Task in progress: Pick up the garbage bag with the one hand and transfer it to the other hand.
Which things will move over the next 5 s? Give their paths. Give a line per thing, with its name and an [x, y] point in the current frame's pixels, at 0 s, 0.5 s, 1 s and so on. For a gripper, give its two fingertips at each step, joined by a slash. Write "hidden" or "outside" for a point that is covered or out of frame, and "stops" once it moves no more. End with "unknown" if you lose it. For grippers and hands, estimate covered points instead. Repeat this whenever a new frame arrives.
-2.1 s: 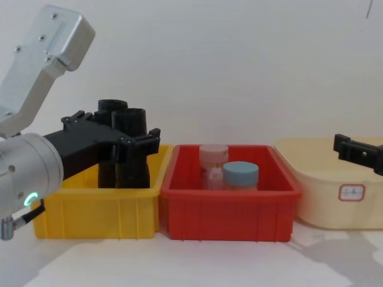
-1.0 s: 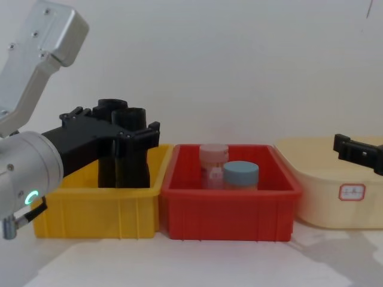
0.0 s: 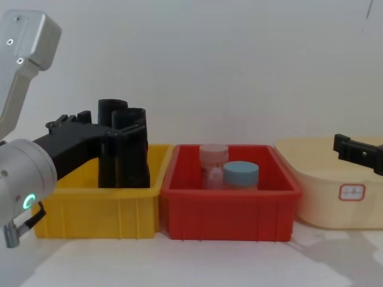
black garbage bag roll: [131, 163] [131, 163] [131, 163] [131, 163] [130, 161] [144, 137] [169, 100] [217, 71] [270, 70] [314, 77] [324, 81]
robot's left gripper: [93, 115]/[145, 124] [92, 121]/[142, 131] [107, 123]/[154, 134] [122, 121]/[167, 131] [126, 113]/[154, 118] [134, 92]/[153, 95] [163, 41]/[181, 43] [220, 8]/[239, 9] [293, 4]/[313, 3] [323, 12]/[343, 10] [332, 16]/[353, 14]

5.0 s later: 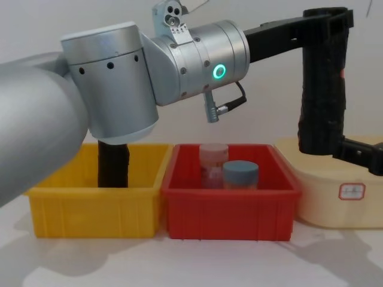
black garbage bag roll: [324, 81] [326, 83] [326, 83] [327, 83] [327, 83] [329, 82] [331, 81] [343, 80] [359, 80] [379, 80] hidden
robot's left gripper: [332, 16]/[353, 14] [335, 17]/[355, 15] [336, 17]/[356, 15] [336, 17]/[356, 15] [335, 17]/[356, 15] [335, 17]/[356, 15] [334, 17]/[359, 15] [322, 18]/[373, 13] stops
robot's right gripper: [330, 134]/outside [317, 129]/[372, 119] [311, 131]/[364, 122] [303, 133]/[354, 126] [292, 127]/[343, 120] [293, 127]/[331, 119] [298, 125]/[327, 119] [301, 122]/[330, 118] [325, 121]/[353, 118] [377, 112]/outside outside

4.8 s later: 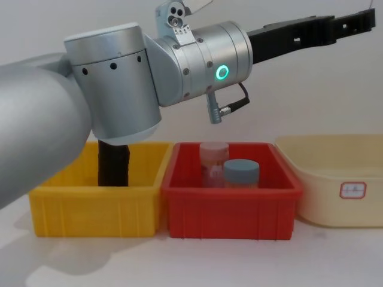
robot's left gripper: [319, 19]/[376, 13] [319, 19]/[376, 13] [312, 16]/[369, 11] outside outside outside outside outside stops
robot's right gripper: outside outside outside [357, 74]/outside [304, 109]/[353, 94] [263, 138]/[309, 121] [237, 151]/[281, 137] [226, 160]/[270, 148] [228, 165]/[270, 152] [228, 166]/[269, 153] [222, 167]/[263, 154]

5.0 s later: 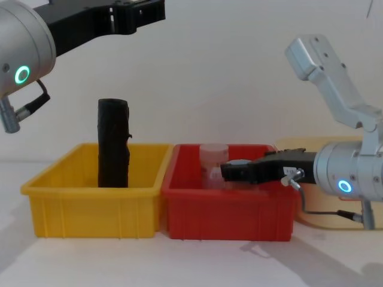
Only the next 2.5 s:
toothpick jar with blue lid: [241, 191] [243, 191] [246, 172] [259, 128] [311, 87] [358, 160]
robot's right gripper: [222, 167]/[263, 154] [226, 168]/[258, 157] [230, 156]/[257, 149] [249, 99]/[278, 98] [305, 59]/[335, 59] [345, 79]/[381, 72]

